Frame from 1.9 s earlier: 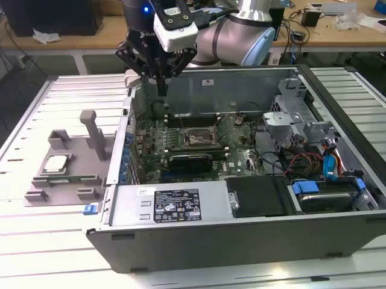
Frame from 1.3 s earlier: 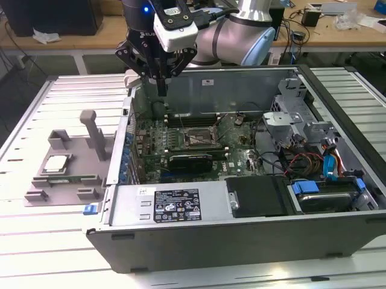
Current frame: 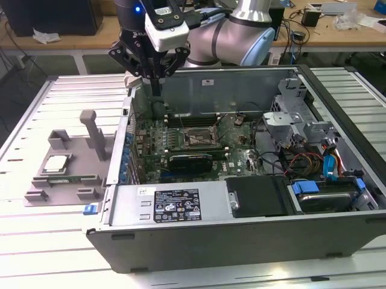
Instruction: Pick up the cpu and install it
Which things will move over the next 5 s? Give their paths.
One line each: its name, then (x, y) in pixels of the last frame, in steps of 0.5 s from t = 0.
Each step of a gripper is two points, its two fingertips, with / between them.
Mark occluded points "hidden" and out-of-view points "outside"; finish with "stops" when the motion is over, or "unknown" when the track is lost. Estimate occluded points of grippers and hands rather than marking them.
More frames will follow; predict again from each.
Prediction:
gripper: (158, 93)/(158, 93) (154, 93)/(154, 93) (149, 93)/(149, 93) (142, 93)/(142, 93) (135, 92)/(135, 92) (127, 91)/(127, 91) (119, 90)/(119, 90) (113, 90)/(113, 90) (108, 89)/(107, 89) (102, 88)/(102, 88) (93, 89)/(93, 89)

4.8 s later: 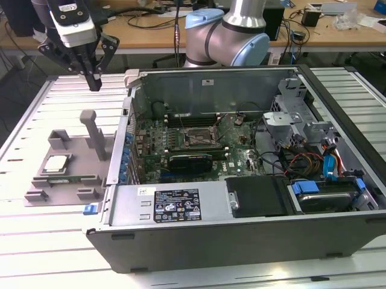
gripper: (98, 88)/(97, 88) (89, 90)/(88, 90) (84, 93)/(84, 93) (78, 97)/(77, 97) (71, 100)/(71, 100) (66, 102)/(65, 102) (62, 105)/(62, 105) (60, 109)/(59, 109) (58, 112)/(57, 112) (55, 115)/(55, 115) (53, 118)/(53, 118)

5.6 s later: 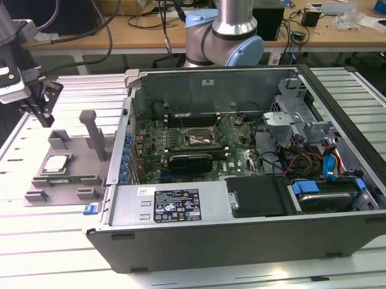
gripper: (48, 122)/(48, 122) (44, 126)/(44, 126) (42, 128)/(41, 128) (42, 128)/(41, 128) (42, 128)/(41, 128) (42, 130)/(41, 130) (42, 133)/(42, 133) (44, 137)/(43, 137) (46, 142)/(45, 142) (47, 146)/(46, 146) (49, 151)/(49, 151)

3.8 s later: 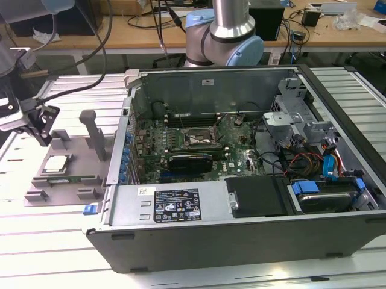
gripper: (45, 140)/(45, 140) (46, 145)/(46, 145) (48, 149)/(48, 149) (50, 153)/(50, 153) (50, 155)/(50, 155) (51, 158)/(51, 158) (52, 159)/(51, 159) (55, 159)/(48, 159) (60, 158)/(42, 158) (63, 158)/(39, 158) (65, 161)/(41, 161)

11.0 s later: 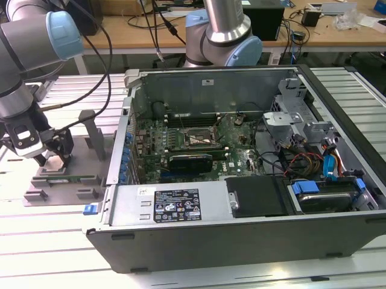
square silver CPU: (55, 163) (55, 163) (55, 163) (55, 163) (55, 163) (54, 162) (52, 159) (50, 156) (48, 153) (45, 149) (43, 146)
gripper: (66, 161)/(43, 162) (66, 162)/(43, 162) (66, 162)/(43, 163) (66, 162)/(43, 163) (64, 162)/(45, 163) (64, 162)/(45, 163) (64, 161)/(45, 162) (61, 156)/(42, 157) (58, 152)/(38, 152) (56, 148)/(36, 149) (53, 143)/(33, 143)

